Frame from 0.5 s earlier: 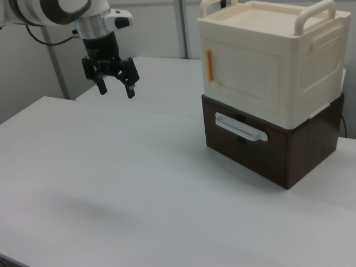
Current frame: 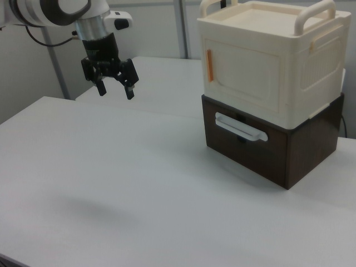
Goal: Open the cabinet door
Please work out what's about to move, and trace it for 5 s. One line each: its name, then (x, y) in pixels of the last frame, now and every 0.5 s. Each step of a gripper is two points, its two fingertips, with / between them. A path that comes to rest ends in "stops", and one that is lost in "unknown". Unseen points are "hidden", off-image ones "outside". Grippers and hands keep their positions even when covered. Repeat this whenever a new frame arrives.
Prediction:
gripper: (131, 98)/(106, 95) (131, 99)/(105, 95) (138, 93)/(111, 91) (162, 71)/(137, 71) (182, 55)/(167, 52) (193, 56)/(181, 53) (202, 51)/(191, 48) (210, 53)/(198, 50) (214, 54)/(203, 51) (210, 53)/(207, 52) (210, 53)/(207, 52)

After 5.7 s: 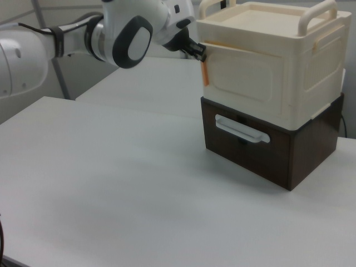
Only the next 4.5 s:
cream cabinet door with orange handle: (241, 78) (238, 82) (235, 85) (231, 89) (239, 99) (245, 106) (251, 109) stops
gripper: (204, 59)/(201, 58) (197, 64)/(193, 63) (193, 76)/(185, 72) (199, 92)/(180, 85) (210, 107)/(187, 102) (250, 128)/(213, 118) (234, 90)/(196, 80) (154, 70)/(128, 58) (127, 90)/(102, 80) (131, 95)/(106, 88)

